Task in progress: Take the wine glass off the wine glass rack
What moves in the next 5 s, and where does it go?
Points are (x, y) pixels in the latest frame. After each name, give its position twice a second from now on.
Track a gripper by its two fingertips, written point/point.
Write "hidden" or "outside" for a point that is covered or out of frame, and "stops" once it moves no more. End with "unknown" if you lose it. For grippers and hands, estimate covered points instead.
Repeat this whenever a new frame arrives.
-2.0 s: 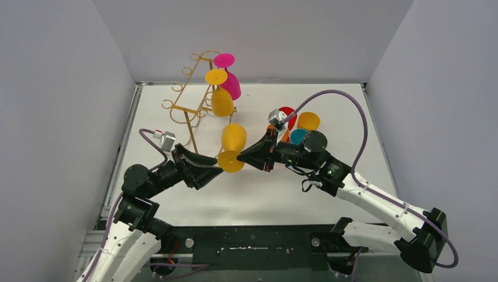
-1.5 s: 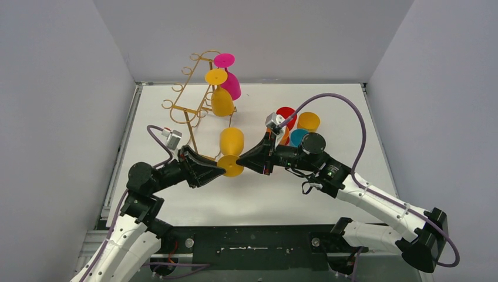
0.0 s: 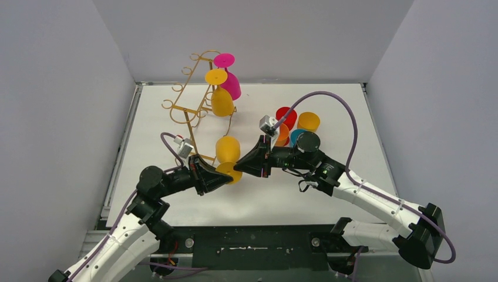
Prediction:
yellow wine glass: (228, 157) (228, 162) (230, 167) (234, 171) (236, 176) stops
robot's left gripper: (233, 176)/(233, 177) (231, 185)/(231, 186) (231, 195)/(231, 196) (230, 205)/(230, 206) (229, 209)/(228, 211) stops
robot's right gripper: (234, 167)/(234, 165) (236, 165)/(242, 148) (254, 136)/(267, 128) (250, 151)/(253, 141) (247, 153)/(246, 148) (243, 157)/(243, 155) (242, 156)/(242, 155) (238, 156)/(238, 156) (241, 154)/(242, 154) stops

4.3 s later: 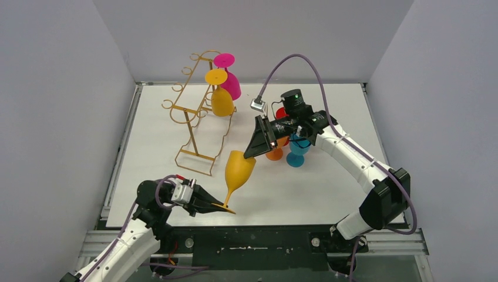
yellow wine glass: (237, 176) (237, 176) (239, 178) (239, 177) (240, 177) (242, 178) (253, 173) (274, 169) (309, 163) (330, 154) (328, 149)
robot's left gripper: (228, 207)/(227, 209) (228, 208)/(227, 209) (228, 209)/(227, 210) (228, 209)/(227, 211) (229, 202)/(228, 208) (229, 185)/(229, 208) (217, 168)/(226, 193) (199, 153)/(218, 168) (189, 152)/(211, 163) (188, 153)/(210, 165) (185, 153)/(207, 164)
robot's right gripper: (244, 157)/(245, 157) (242, 155)/(243, 155) (243, 162)/(244, 162) (244, 163)/(244, 163) (244, 162)/(244, 162) (245, 162)/(245, 162) (249, 158)/(250, 157) (267, 165)/(269, 164) (308, 155)/(310, 155) (325, 147)/(327, 147) (323, 141)/(326, 141)

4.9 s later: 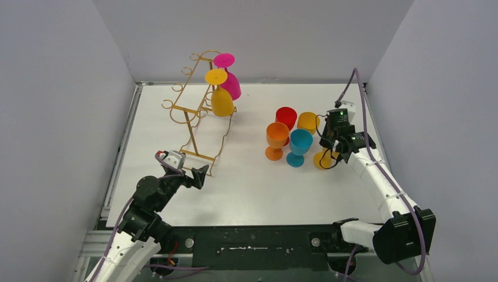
robot's right gripper: (325, 141)/(327, 141) (320, 139)/(322, 140) (315, 138)/(317, 139) (316, 139)/(318, 140) (315, 137)/(321, 137) (304, 116)/(314, 118) (243, 89)/(251, 92) (221, 78)/(228, 81) (220, 76)/(224, 78) (224, 75)/(226, 76) (225, 74)/(227, 75)

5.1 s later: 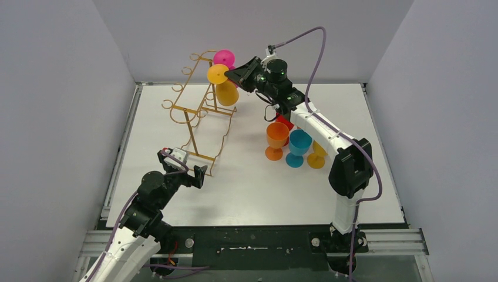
yellow wine glass: (224, 86) (223, 89) (223, 87) (225, 89) (226, 88) (231, 92) (239, 105) (243, 118) (237, 130) (228, 139) (226, 139)
robot's left gripper: (183, 155)/(206, 165) (184, 155)/(207, 165) (184, 155)/(207, 165) (184, 155)/(207, 166) (184, 155)/(207, 166) (184, 155)/(207, 165) (179, 153)/(203, 159) (194, 151)/(211, 157) (219, 151)/(223, 158) (220, 155)/(223, 161) (213, 151)/(221, 160)
robot's right gripper: (226, 74)/(227, 75) (227, 76)/(227, 77) (227, 74)/(228, 75) (229, 75)/(230, 77) (231, 75)/(231, 77) (234, 78)/(235, 79) (241, 94)/(242, 95) (248, 118)/(249, 118) (242, 140)/(243, 139) (236, 147)/(237, 146) (237, 143)/(238, 141)

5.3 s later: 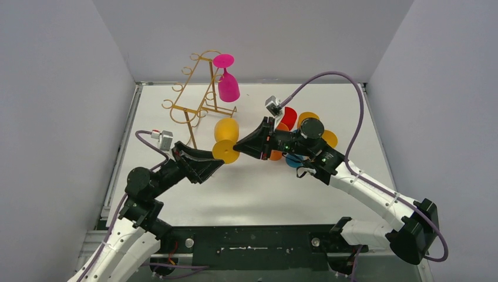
yellow wine glass: (226, 139) (226, 145) (228, 149) (227, 151) (227, 150) (230, 153) (233, 158) (236, 163) (239, 166) (239, 169) (237, 171)
robot's left gripper: (219, 153)/(223, 159) (223, 158)/(223, 158) (228, 166)/(228, 167) (227, 163)/(229, 171) (229, 166)/(229, 170) (230, 174)/(230, 175) (226, 186)/(226, 188) (228, 194)/(227, 196) (228, 197)/(228, 198) stops
robot's right gripper: (233, 146)/(234, 145) (230, 150)/(230, 148) (225, 157)/(225, 155) (226, 160)/(226, 159) (225, 158)/(225, 156) (225, 163)/(227, 150) (262, 110)/(272, 105) (251, 129)/(253, 129) (241, 139)/(242, 138) (242, 144)/(243, 143) (240, 146)/(243, 146)

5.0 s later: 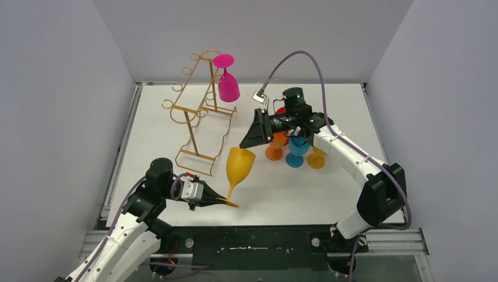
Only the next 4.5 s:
yellow wine glass: (237, 171) (238, 171) (238, 171) (239, 170) (240, 167) (242, 162) (253, 159) (266, 159) (274, 161) (273, 159)
robot's left gripper: (227, 200)/(226, 202) (227, 200)/(227, 201) (227, 199)/(227, 201) (227, 199)/(227, 200) (227, 196)/(227, 198) (225, 178)/(225, 206) (204, 158)/(219, 180) (194, 157)/(214, 173) (187, 157)/(209, 170) (187, 156)/(209, 167)
robot's right gripper: (240, 146)/(243, 146) (241, 147)/(242, 147) (242, 146)/(244, 146) (240, 153)/(240, 153) (240, 150)/(240, 150) (243, 149)/(243, 148) (245, 162)/(246, 161) (257, 162)/(259, 160) (261, 159)/(262, 158) (261, 157)/(263, 157)

